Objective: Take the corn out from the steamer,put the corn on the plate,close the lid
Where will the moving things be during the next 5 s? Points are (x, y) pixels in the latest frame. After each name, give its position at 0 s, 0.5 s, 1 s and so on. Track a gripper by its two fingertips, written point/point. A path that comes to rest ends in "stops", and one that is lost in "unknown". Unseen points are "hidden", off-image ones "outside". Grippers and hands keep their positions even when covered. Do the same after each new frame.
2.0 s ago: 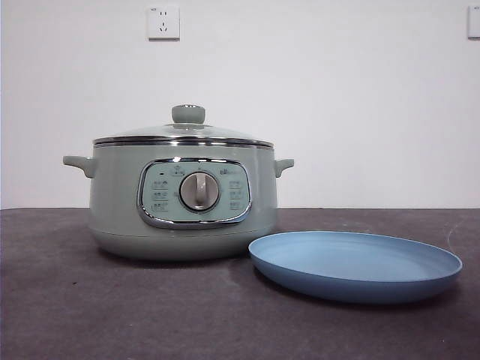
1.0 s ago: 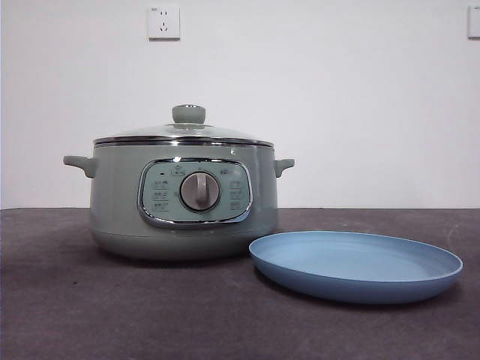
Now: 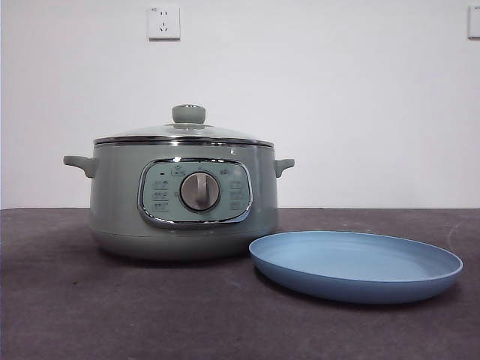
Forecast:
glass steamer lid with knob: (185, 131) (185, 131) (185, 131) (185, 131) (185, 131) (185, 131) (185, 131) (182, 123) (157, 48) hidden hidden
left gripper: outside outside (158, 61)/(199, 40) (168, 101)/(210, 89) (174, 120)/(215, 112) (173, 124)/(210, 123) (177, 123)/(208, 122) (174, 109)/(204, 108) (151, 27)/(184, 23) outside outside
right gripper: outside outside outside outside outside outside outside outside outside (320, 1)/(340, 21) (208, 41)/(259, 74)

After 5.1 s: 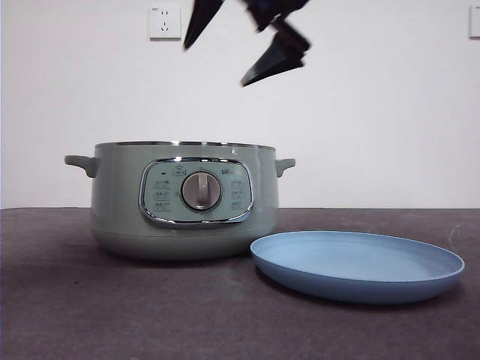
glass steamer lid with knob: hidden hidden hidden hidden hidden hidden hidden hidden hidden (145, 43) (173, 89)
yellow corn cob: hidden hidden hidden hidden (256, 44) (370, 114) (357, 227) (343, 253) stops
right gripper: (185, 49)/(242, 85) (135, 162)/(193, 173) (142, 193)/(190, 197) (162, 161)/(193, 161) (228, 52)/(261, 42) (332, 125)/(374, 110) (322, 230)/(360, 224) (307, 233)/(351, 234) (321, 124)/(379, 149) (390, 0)/(417, 29) outside

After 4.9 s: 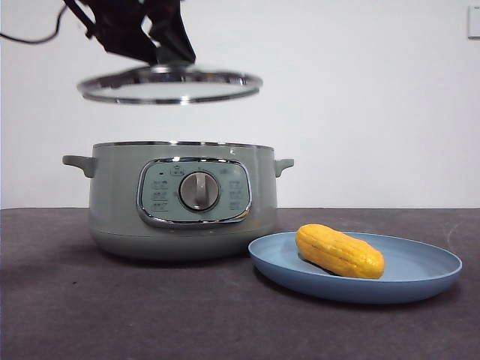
glass steamer lid with knob: (170, 81) (181, 108) (188, 128) (190, 130) (187, 130) stops
left gripper: (163, 65)/(193, 62) (173, 95)/(203, 93) (181, 119)/(210, 118) (183, 122)/(213, 120) (179, 123)/(210, 121) (177, 124)/(208, 123) (175, 124)/(208, 123) (163, 124)/(211, 122) (147, 88)/(197, 80) outside outside

